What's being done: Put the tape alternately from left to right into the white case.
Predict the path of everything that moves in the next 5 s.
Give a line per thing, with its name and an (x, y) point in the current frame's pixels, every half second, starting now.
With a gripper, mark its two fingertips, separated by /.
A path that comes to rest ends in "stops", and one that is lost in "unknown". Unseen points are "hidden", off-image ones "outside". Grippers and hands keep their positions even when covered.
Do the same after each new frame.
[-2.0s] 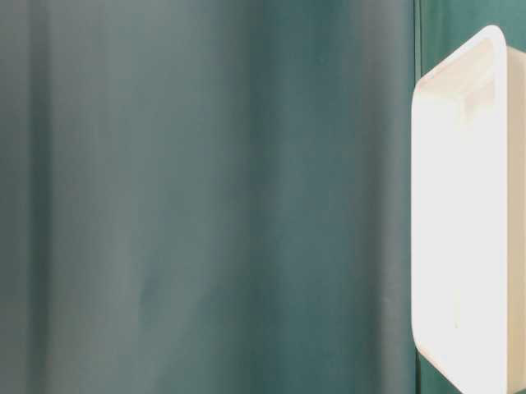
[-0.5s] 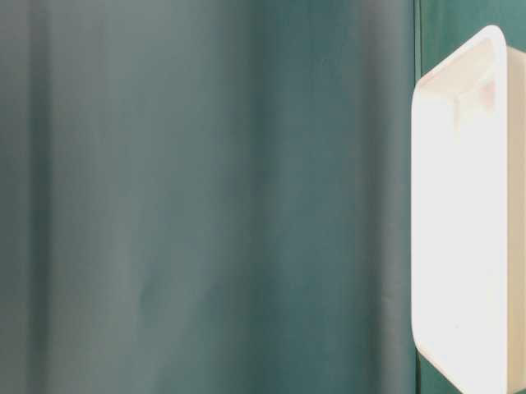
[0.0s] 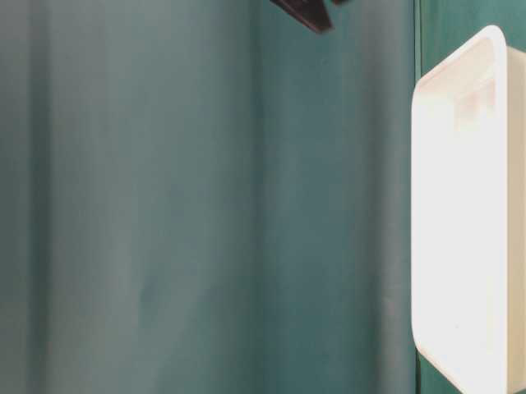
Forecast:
left gripper: (327, 31)/(344, 2) (395, 75)/(427, 51) (410, 93)/(447, 71) (410, 93)/(447, 71) (409, 106)/(446, 86) (449, 168)/(498, 152) (476, 242)/(523, 234) (483, 281)/(524, 280) (500, 318)/(524, 323) (513, 345)/(524, 353) (522, 362)/(524, 374)

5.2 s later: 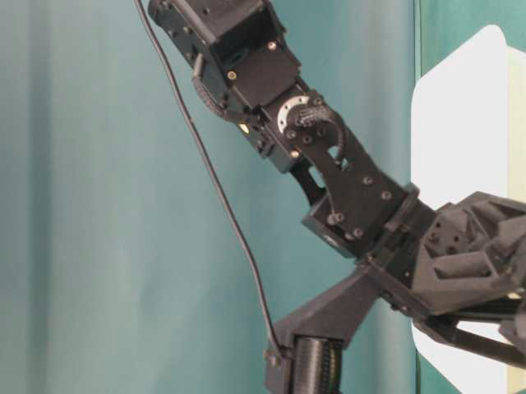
yellow tape roll: hidden hidden hidden hidden (524, 387) (516, 365) (484, 315) (432, 255) (420, 235) (418, 225) (431, 218)
left gripper: (524, 369)/(524, 382) (524, 380)/(524, 389) (524, 388)/(524, 392) (524, 392)/(524, 392) (524, 392)/(524, 392) (524, 378)/(524, 380) (498, 326)/(510, 328) (443, 267)/(455, 269) (430, 248)/(440, 250) (428, 237)/(437, 239) (441, 227)/(450, 228)

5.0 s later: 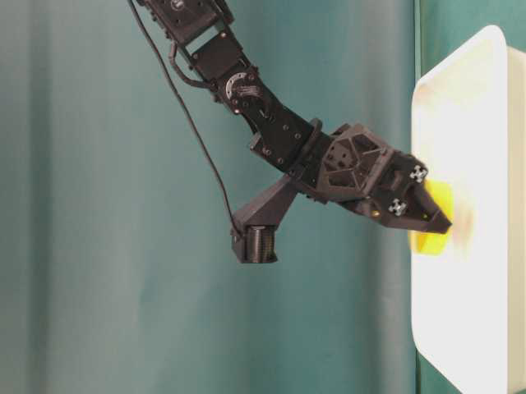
yellow tape roll: (431, 218) (464, 218) stops
left gripper: (441, 227)/(450, 228) (439, 226)/(459, 231) (431, 232)/(455, 237) (406, 228)/(449, 227) (404, 175)/(452, 157) (411, 121)/(460, 90) (416, 99)/(464, 65) (418, 99)/(465, 67) (420, 99)/(468, 67) stops
right gripper: outside outside outside outside outside outside outside outside outside (511, 326)/(524, 337) (524, 281)/(524, 250)

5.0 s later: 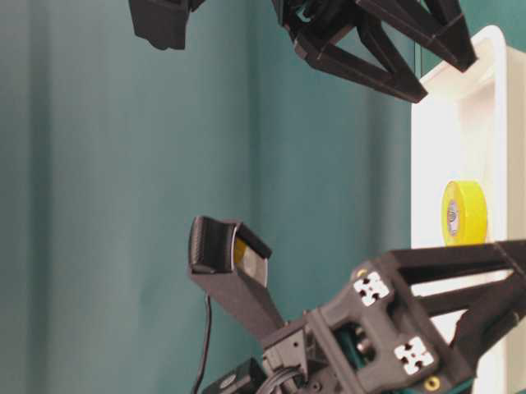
white tape roll: hidden hidden hidden hidden hidden hidden hidden hidden (482, 298) (450, 310) (447, 312)
left gripper: (423, 98)/(472, 67) (424, 98)/(472, 66) (425, 98)/(473, 66) (425, 98)/(474, 66) (426, 98)/(475, 66) (428, 98)/(476, 65) (431, 96)/(480, 63) (431, 95)/(481, 62) (432, 94)/(481, 62) (433, 94)/(481, 62) (437, 94)/(485, 62)
right gripper: (524, 281)/(524, 250) (524, 259)/(524, 225) (524, 222)/(524, 185) (524, 209)/(524, 182) (524, 201)/(524, 185) (524, 210)/(524, 195) (524, 233)/(524, 221) (524, 250)/(524, 244) (464, 302)/(474, 299) (433, 315)/(443, 312) (431, 317)/(440, 314)

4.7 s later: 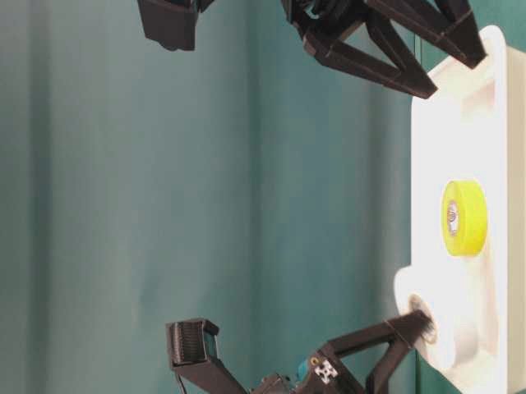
white tape roll: (436, 316) (455, 309) (472, 309) (479, 306) (487, 303) (491, 301) stops
left gripper: (433, 94)/(481, 62) (441, 94)/(489, 62) (440, 95)/(488, 63) (440, 95)/(488, 63) (440, 95)/(488, 63) (440, 95)/(488, 63) (440, 95)/(488, 63) (440, 95)/(488, 63) (440, 95)/(488, 63) (474, 70)/(499, 54) (493, 57)/(505, 49)
right gripper: (420, 320)/(430, 318) (439, 314)/(448, 312) (458, 314)/(468, 312) (450, 319)/(463, 315) (443, 325)/(458, 319) (436, 345)/(458, 346) (433, 375)/(457, 380) (438, 386)/(454, 382) (442, 388)/(458, 385) stops

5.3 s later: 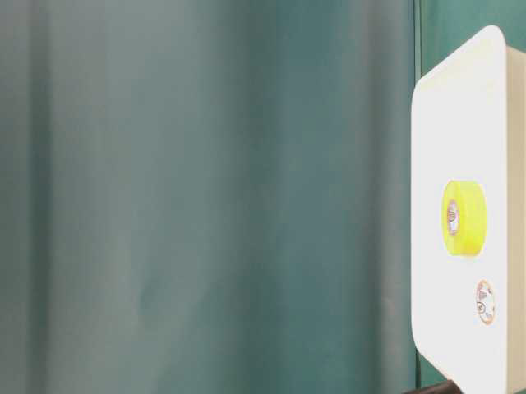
teal tape roll: hidden hidden hidden hidden hidden hidden hidden hidden hidden (495, 142) (456, 177)
left gripper: outside outside outside outside outside outside outside (524, 54)/(524, 38) (516, 110)/(524, 91) (470, 163)/(492, 152) (424, 188)/(443, 183)

